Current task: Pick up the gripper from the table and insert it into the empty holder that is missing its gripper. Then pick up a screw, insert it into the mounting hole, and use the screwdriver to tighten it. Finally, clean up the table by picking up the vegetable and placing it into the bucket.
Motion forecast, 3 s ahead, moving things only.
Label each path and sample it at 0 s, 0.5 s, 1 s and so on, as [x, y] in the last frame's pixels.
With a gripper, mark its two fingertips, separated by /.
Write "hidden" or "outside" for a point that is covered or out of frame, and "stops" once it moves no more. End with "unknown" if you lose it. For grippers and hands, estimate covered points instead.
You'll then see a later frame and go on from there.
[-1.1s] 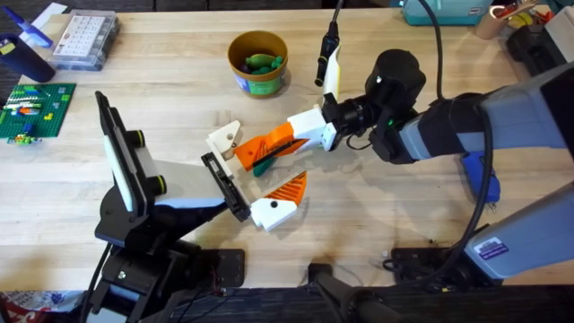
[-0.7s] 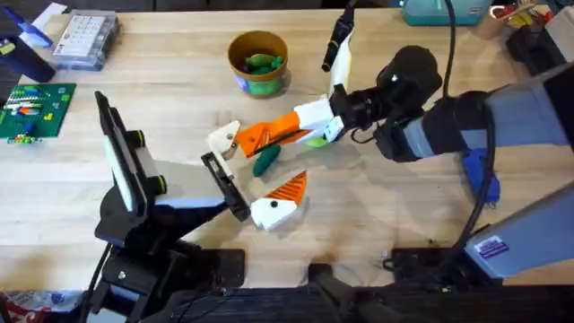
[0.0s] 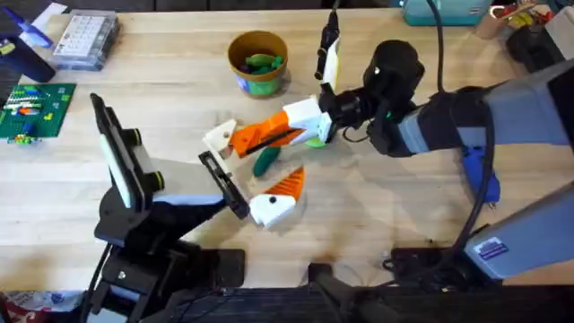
right gripper: [241, 158]/[239, 154] [226, 161]/[223, 156] [223, 158]/[220, 153] stops

